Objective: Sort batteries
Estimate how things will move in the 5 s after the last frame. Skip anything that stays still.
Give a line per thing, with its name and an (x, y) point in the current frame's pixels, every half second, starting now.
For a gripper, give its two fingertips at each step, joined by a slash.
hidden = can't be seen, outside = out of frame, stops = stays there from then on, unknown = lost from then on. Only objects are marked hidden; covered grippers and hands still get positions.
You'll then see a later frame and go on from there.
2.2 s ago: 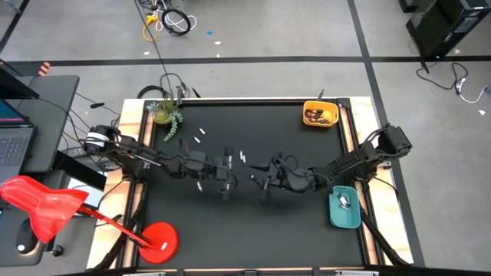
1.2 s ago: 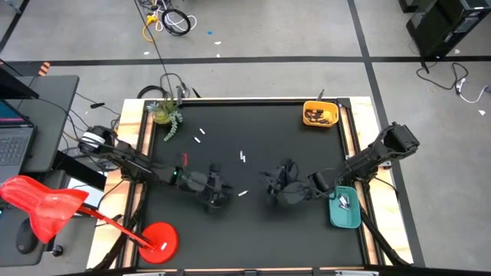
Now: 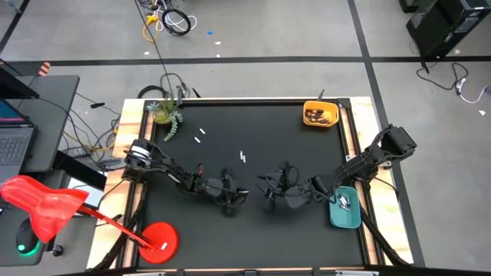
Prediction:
small silver battery: (243, 193) hidden hidden hidden hidden hidden hidden hidden (249, 170) (258, 166) hidden
left gripper: (245, 190)/(242, 195) (246, 185)/(244, 189) (247, 179)/(245, 183) (247, 174)/(246, 177) (247, 176)/(247, 179) (248, 177)/(247, 180) (248, 175)/(247, 180) (250, 167)/(248, 177) (249, 162)/(247, 173) (245, 162)/(244, 166) (244, 162)/(243, 165)
right gripper: (256, 176)/(257, 186) (256, 174)/(258, 185) (256, 172)/(258, 185) (256, 170)/(259, 185) (254, 172)/(256, 184) (253, 173)/(254, 182) (251, 173)/(251, 180) (248, 172)/(248, 176) (250, 169)/(249, 172) (258, 165)/(257, 168) (285, 172)/(283, 176)

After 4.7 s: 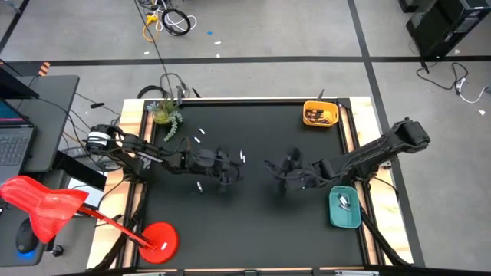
left gripper: (244, 163)/(243, 166) (244, 162)/(243, 165) (244, 161)/(243, 164) (244, 161)/(243, 164) (244, 163)/(243, 165) (244, 164)/(243, 166) (231, 160)/(229, 168) (221, 158)/(219, 169) stops
right gripper: (266, 164)/(265, 167) (294, 176)/(292, 180) (322, 188)/(319, 193) (330, 190)/(326, 195) (299, 170)/(295, 175) (268, 150)/(264, 155) (254, 153)/(251, 160) (246, 156)/(242, 164) (246, 157)/(241, 161) (247, 158)/(244, 161) (275, 172)/(273, 175)

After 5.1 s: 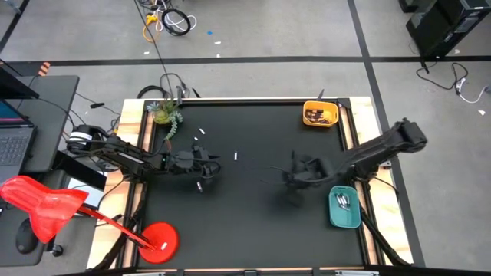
right gripper: (285, 177)/(284, 180) (316, 191)/(312, 195) (346, 205)/(341, 210) (300, 178)/(296, 186) (253, 151)/(252, 162) (235, 144)/(234, 154) (235, 151)/(233, 159) (235, 152)/(234, 159) (235, 153)/(234, 159) (238, 146)/(237, 153) (248, 138)/(246, 148)

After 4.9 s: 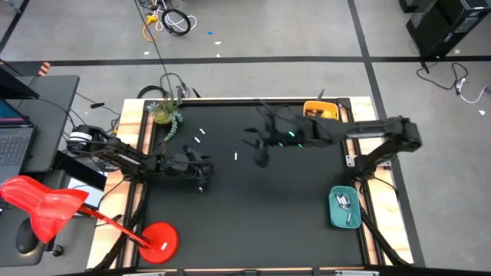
right gripper: (244, 130)/(242, 140) (265, 170)/(264, 178) (272, 180)/(271, 186) (266, 192)/(267, 197) (267, 203)/(269, 208) (274, 197)/(275, 202) (280, 177)/(281, 182) (304, 163)/(306, 169) (296, 187)/(298, 192) (271, 197)/(273, 202) (245, 200)/(245, 206)

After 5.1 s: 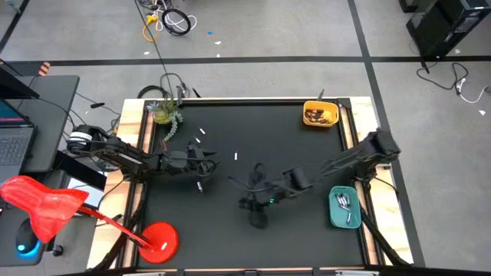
small silver battery: (236, 156) (236, 156) hidden (236, 156) hidden hidden hidden hidden hidden hidden (333, 200)
left gripper: (217, 153)/(219, 162) (213, 153)/(214, 163) (210, 151)/(211, 161) (208, 149)/(210, 159) stops
right gripper: (239, 201)/(239, 207) (232, 172)/(233, 179) (232, 157)/(232, 165) (236, 154)/(234, 160) (236, 155)/(234, 159) (241, 157)/(239, 160) (264, 165)/(262, 168) (302, 183)/(300, 186) (332, 198)/(330, 201) (335, 197)/(329, 202) (278, 168)/(277, 176)

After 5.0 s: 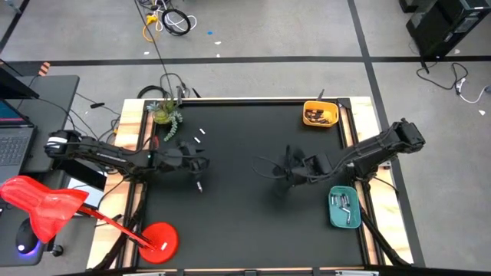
small silver battery: (199, 186) (199, 186) (199, 186) hidden hidden hidden hidden (238, 170) (238, 170) (250, 169) (272, 171)
left gripper: (206, 150)/(208, 160) (196, 146)/(196, 156) (196, 172)/(190, 177) (201, 183)/(194, 186) (202, 185)/(197, 187) (214, 181)/(211, 183) (233, 170)/(232, 173) (237, 168)/(236, 171) (238, 167)/(237, 171) (236, 157)/(235, 167) (236, 150)/(236, 164)
right gripper: (278, 168)/(277, 176) (261, 158)/(260, 164) (258, 162)/(258, 168) (251, 164)/(250, 169) (250, 164)/(249, 169) (249, 166)/(248, 171) (243, 166)/(242, 174) (236, 163)/(236, 173) (235, 166)/(235, 171) (247, 167)/(247, 170) (271, 169)/(271, 173)

